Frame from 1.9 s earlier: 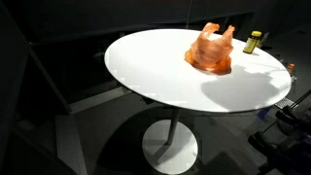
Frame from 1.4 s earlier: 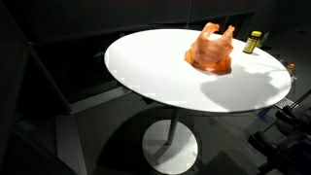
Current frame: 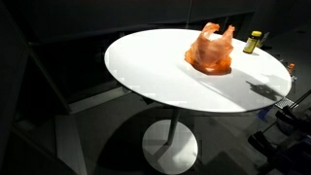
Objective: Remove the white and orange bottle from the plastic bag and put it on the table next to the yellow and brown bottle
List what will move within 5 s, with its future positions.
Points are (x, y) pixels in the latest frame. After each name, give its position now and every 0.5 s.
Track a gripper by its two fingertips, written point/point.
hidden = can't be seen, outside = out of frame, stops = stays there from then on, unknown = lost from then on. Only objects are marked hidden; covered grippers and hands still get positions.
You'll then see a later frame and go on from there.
gripper: outside (263, 3)/outside (259, 1)/outside (244, 10)/(231, 8) (231, 26)/(219, 24) (220, 36)/(210, 34) (219, 39)/(209, 37) (221, 33)/(210, 32) (226, 28)/(214, 27) (230, 34)/(219, 33) (233, 41)/(221, 40)

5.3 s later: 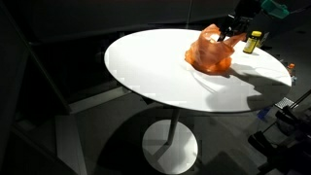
white and orange bottle: hidden hidden hidden hidden hidden hidden (225, 38) (230, 26) (243, 25) (248, 38) (249, 47)
gripper: (229, 44)/(218, 44) (222, 45)/(211, 47) (219, 46)/(210, 48) (221, 44)/(215, 45) (228, 41)/(220, 43) (229, 41)/(223, 43) (232, 32)/(226, 33) (240, 16)/(233, 16) (254, 13)/(246, 13) (258, 29)/(250, 29) (259, 37)/(251, 37)

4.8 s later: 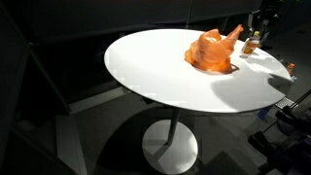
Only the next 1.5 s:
gripper: (259, 36)/(251, 36) (260, 34)/(246, 34) (251, 28)/(236, 29) (250, 28)/(235, 29)

